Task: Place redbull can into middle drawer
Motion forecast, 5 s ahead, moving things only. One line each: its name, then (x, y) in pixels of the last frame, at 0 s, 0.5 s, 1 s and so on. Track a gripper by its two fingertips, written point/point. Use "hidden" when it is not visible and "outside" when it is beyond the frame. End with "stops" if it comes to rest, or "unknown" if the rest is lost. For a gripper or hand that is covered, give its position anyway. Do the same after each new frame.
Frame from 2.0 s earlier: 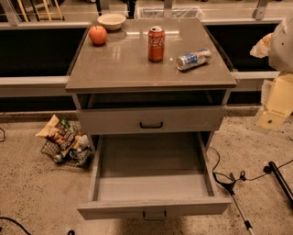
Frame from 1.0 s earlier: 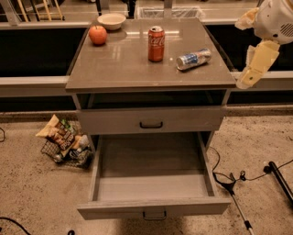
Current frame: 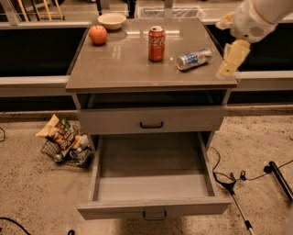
blue and silver Red Bull can: (194, 60) (194, 60) (194, 60) (194, 60) (194, 60) (194, 60) (194, 60) (194, 60) (192, 59) (187, 60) (185, 53)
robot gripper with yellow fingers: (220, 78)/(217, 26) (210, 77)/(211, 29) (200, 76)/(205, 33) (194, 75)/(201, 34) (191, 74)/(200, 34) (190, 73)/(202, 35) (189, 74)/(201, 37) (186, 77)/(198, 42) (183, 78)/(194, 48) (184, 70)/(189, 53) (184, 61)/(187, 46)

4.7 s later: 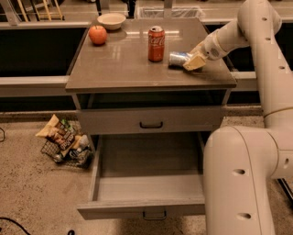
blue and silver Red Bull can: (186, 61) (184, 49) (181, 45) (178, 45) (180, 45) (185, 45) (184, 58) (180, 77) (180, 90) (181, 104) (182, 119)
robot gripper with yellow fingers: (185, 68)/(188, 55) (184, 57)/(186, 42) (182, 54)/(184, 37) (179, 54)/(181, 36) (181, 54)/(182, 36) (185, 56)/(188, 36) (183, 69)/(187, 50) (179, 87)/(183, 69) (179, 100)/(184, 83) (180, 114)/(184, 98) (181, 129)/(185, 114)

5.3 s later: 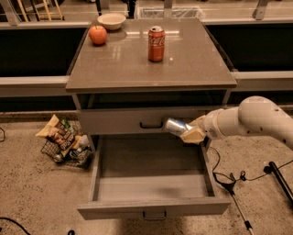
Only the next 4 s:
blue and silver Red Bull can: (183, 130) (180, 134) (176, 145) (174, 157) (173, 166) (171, 170) (169, 172) (170, 172) (170, 176)
robot gripper with yellow fingers: (182, 139)/(185, 126) (179, 143)/(183, 130) (175, 154)/(179, 141) (172, 164)/(176, 153) (171, 173)/(175, 162) (168, 175)/(174, 166) (167, 177)/(173, 168) (168, 177)/(174, 167) (165, 181)/(176, 168)

